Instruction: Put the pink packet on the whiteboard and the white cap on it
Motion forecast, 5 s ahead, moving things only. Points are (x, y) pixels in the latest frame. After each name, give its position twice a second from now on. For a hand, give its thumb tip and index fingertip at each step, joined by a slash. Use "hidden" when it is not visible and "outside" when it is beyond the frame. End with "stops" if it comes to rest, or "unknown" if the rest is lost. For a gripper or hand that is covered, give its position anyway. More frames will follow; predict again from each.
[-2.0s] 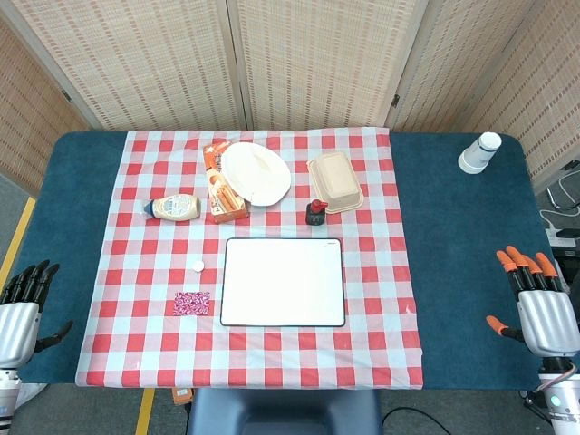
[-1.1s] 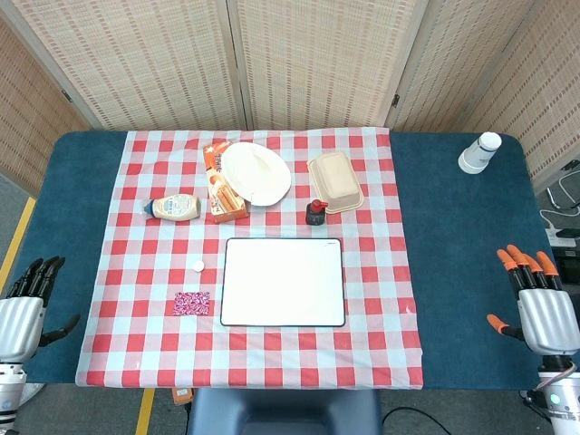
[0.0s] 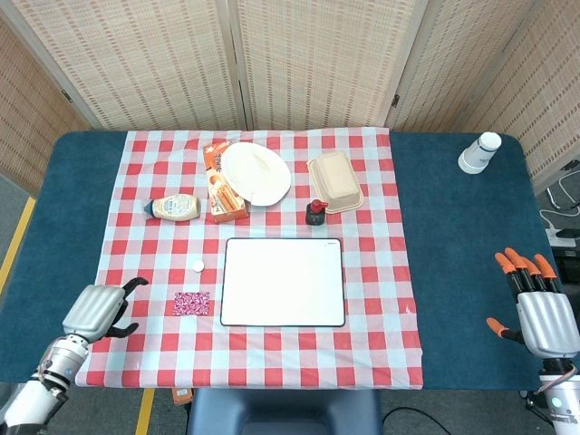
left robot hand: (137, 324)/(147, 283) (174, 320)/(179, 283) (173, 321)/(178, 286) (180, 316)/(186, 283) (182, 315)/(189, 282) (182, 315)/(188, 284) (186, 320)/(191, 289) stops

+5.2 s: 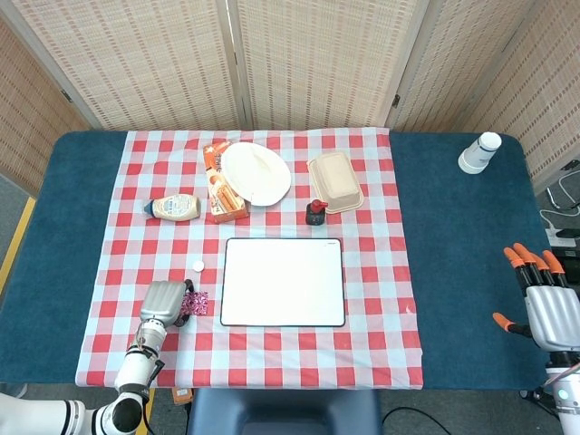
pink patterned packet: (190, 304) (200, 294) (232, 290) (263, 285) (277, 280) (285, 282) (277, 277) (270, 278) stops
left robot hand: (188, 316)/(191, 289) (196, 307)/(200, 280) (226, 303)/(232, 275) (258, 298)/(264, 270) (272, 293)/(279, 264) (280, 296)/(287, 267) (272, 290)/(279, 261) (267, 286)/(275, 249) (240, 270)/(246, 233) (215, 268)/(220, 238) (201, 271)/(204, 247)
right robot hand: (495, 314)/(506, 249) (496, 315)/(507, 249) (497, 315)/(509, 249) (499, 313)/(512, 246) (503, 309)/(517, 243) (505, 307)/(522, 240) stops

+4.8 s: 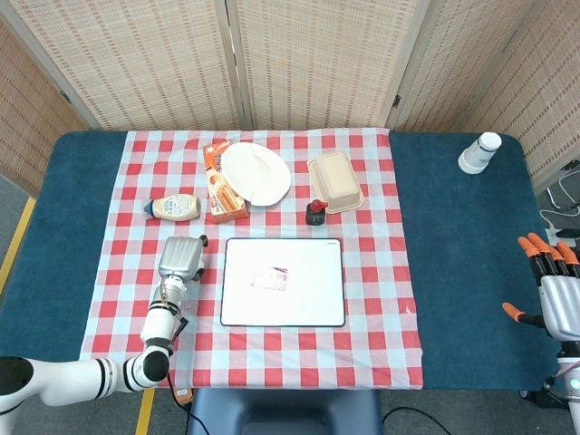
small white cap: (198, 266) (198, 266) (198, 266) (198, 266) (198, 266) (198, 265) (203, 265) (226, 266) (264, 280) (271, 279) (274, 278)
left robot hand: (202, 270)/(206, 244) (198, 272)/(200, 251) (197, 274)/(198, 254) (200, 276)/(202, 258) (197, 274)/(199, 257) (197, 273)/(198, 257) (201, 272)/(203, 258) (224, 274)/(226, 258) (264, 288)/(267, 272) (269, 287)/(272, 271) (273, 286)/(275, 270)

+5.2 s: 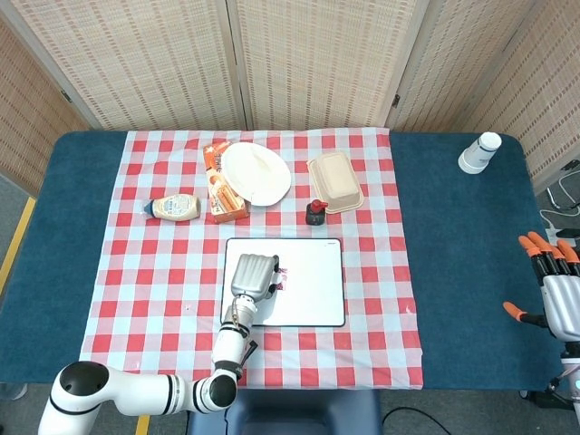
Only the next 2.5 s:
left robot hand: (275, 285)/(276, 270) (272, 285)/(274, 268) (257, 282)/(260, 262) (205, 274)/(202, 238) (143, 265)/(135, 210) (106, 299)/(97, 244)

